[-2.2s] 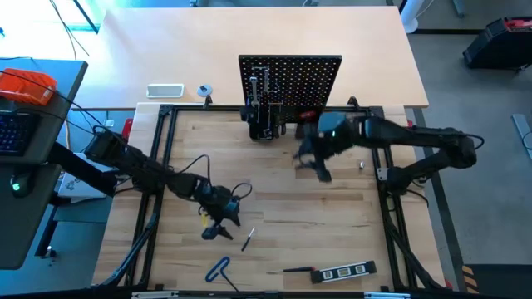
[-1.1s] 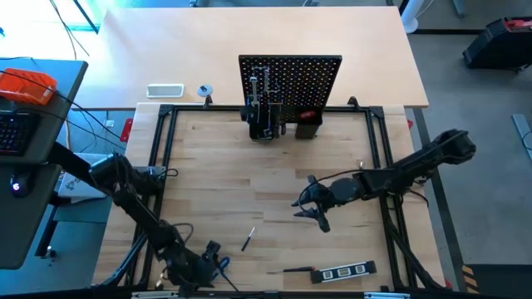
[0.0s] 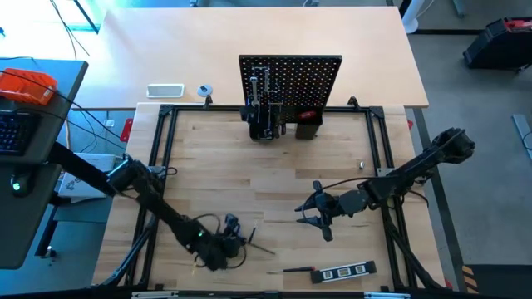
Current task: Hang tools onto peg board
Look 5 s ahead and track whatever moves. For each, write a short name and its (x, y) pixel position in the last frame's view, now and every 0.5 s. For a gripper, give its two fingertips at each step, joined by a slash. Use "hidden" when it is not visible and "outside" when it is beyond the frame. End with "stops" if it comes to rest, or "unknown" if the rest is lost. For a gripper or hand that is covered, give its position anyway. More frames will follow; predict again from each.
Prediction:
blue T-handle hex key: (248, 243) (263, 220) (262, 209) (261, 207) (263, 200) (262, 200) (261, 200) (260, 200) (261, 200) (262, 194) (270, 182)
small black screwdriver: (252, 233) (261, 213) (265, 205) (266, 204) (273, 195) stops
robot's left gripper: (244, 236)/(243, 237) (261, 213)/(260, 215) (260, 198)/(258, 206) (254, 205)/(251, 214) (259, 199)/(257, 206) (259, 197)/(258, 201) (254, 197)/(252, 204) (251, 195)/(249, 203) (248, 191)/(247, 199) (254, 192)/(252, 201) (257, 175)/(257, 184)
robot's right gripper: (296, 221)/(295, 212) (297, 213)/(297, 204) (298, 202)/(298, 194) (295, 202)/(295, 193) (293, 206)/(293, 198) (293, 206)/(293, 198) (279, 210)/(279, 202) (270, 210)/(270, 203) (269, 203)/(269, 203) (271, 195)/(271, 195) (279, 186)/(279, 186)

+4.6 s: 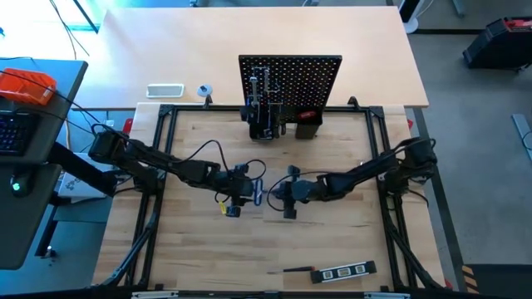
blue T-handle hex key: (263, 192) (272, 178) (280, 165) (283, 161) (281, 162) (278, 163) (277, 164) (267, 165) (273, 147) (284, 124) hidden
robot's left gripper: (255, 192)/(253, 200) (257, 169)/(258, 178) (264, 152)/(266, 161) (265, 145)/(267, 155) (270, 150)/(272, 161) (274, 152)/(276, 161) (275, 164)/(275, 166) (264, 168)/(264, 168) (253, 143)/(253, 144) (277, 121)/(277, 122) (291, 108)/(291, 109)
robot's right gripper: (272, 192)/(272, 192) (281, 181)/(281, 181) (294, 166)/(294, 166) (294, 163)/(294, 163) (292, 167)/(292, 167) (286, 168)/(286, 168) (287, 167)/(287, 166) (290, 167)/(290, 166) (308, 177)/(311, 172) (314, 187)/(317, 183) (316, 198)/(318, 194)

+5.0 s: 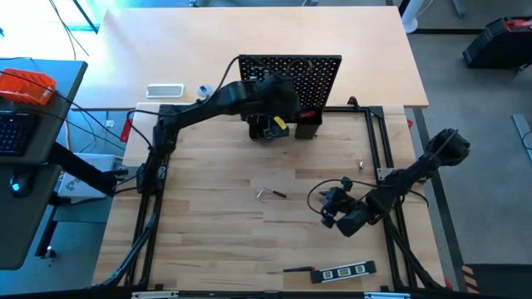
robot's left gripper: (291, 108)/(291, 109) (291, 111)/(291, 112) (296, 113)/(295, 117) (300, 110)/(299, 118) (279, 134)/(277, 143) (255, 182)/(252, 191) (255, 205)/(252, 212) (259, 198)/(258, 206) (256, 200)/(256, 208) (257, 198)/(257, 206) (253, 195)/(252, 202)
robot's right gripper: (316, 198)/(318, 194) (316, 197)/(318, 192) (315, 197)/(318, 192) (315, 197)/(317, 192) (310, 205)/(311, 200) (291, 210)/(292, 204) (275, 203)/(276, 198) (272, 198)/(272, 193) (269, 199)/(269, 194) (269, 197)/(269, 196) (268, 202)/(268, 202)

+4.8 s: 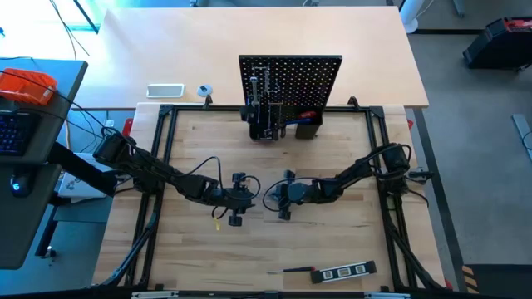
small silver metal hook: (266, 197) (267, 202) (268, 206) (267, 213) (267, 219) (269, 214) (269, 193) (272, 184) stops
robot's left gripper: (256, 196)/(255, 204) (259, 201)/(257, 208) (268, 205)/(266, 213) (269, 210)/(269, 214) (267, 218)/(267, 218) (267, 212)/(267, 213) (266, 190)/(266, 190) (269, 183)/(269, 183) stops
robot's right gripper: (268, 195)/(268, 195) (269, 212)/(269, 212) (272, 210)/(272, 210) (271, 211)/(271, 211) (273, 215)/(273, 215) (274, 210)/(274, 210) (283, 201)/(283, 193) (280, 195)/(281, 186) (277, 197)/(278, 188) (275, 192)/(275, 189) (276, 188)/(276, 188)

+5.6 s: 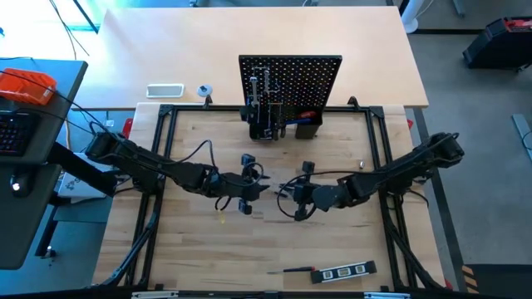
small silver metal hook: (278, 185) (299, 149) (307, 113) (306, 97) (306, 90) (306, 84) (303, 81) (300, 88) (305, 98) (303, 104) (299, 100)
robot's left gripper: (270, 177)/(269, 184) (252, 164)/(252, 175) (251, 171)/(251, 182) (251, 178)/(250, 188) (251, 184)/(251, 195) (253, 178)/(253, 190) stops
robot's right gripper: (280, 186)/(280, 186) (300, 151)/(300, 151) (310, 110)/(310, 110) (310, 97)/(310, 97) (319, 94)/(319, 94) (314, 83)/(314, 83) (304, 78)/(304, 78) (302, 91)/(302, 91) (306, 104)/(306, 104) (308, 108)/(308, 108) (300, 98)/(300, 98)

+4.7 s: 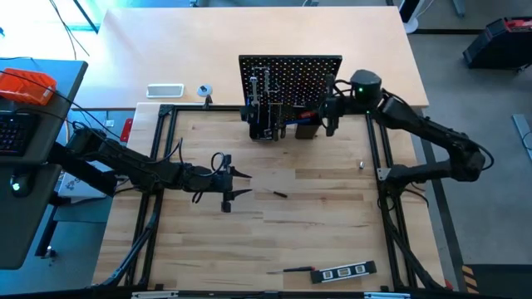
small silver metal hook: (299, 106) (299, 96) (300, 88) (303, 84) (303, 91) (298, 118) (294, 145) (285, 172) (284, 181) stops
robot's left gripper: (252, 178)/(252, 189) (252, 173)/(253, 184) (253, 172)/(253, 183) (253, 171)/(253, 182) (253, 172)/(253, 183) (252, 173)/(252, 184) (261, 166)/(262, 177) (267, 165)/(269, 176) (281, 177)/(281, 189) (285, 182)/(285, 186) (285, 187)/(285, 187)
robot's right gripper: (302, 107)/(302, 107) (301, 96)/(301, 96) (304, 89)/(304, 89) (308, 81)/(308, 81) (309, 87)/(309, 87) (300, 103)/(300, 103) (295, 135)/(295, 135) (286, 171)/(286, 171) (286, 181)/(286, 181) stops

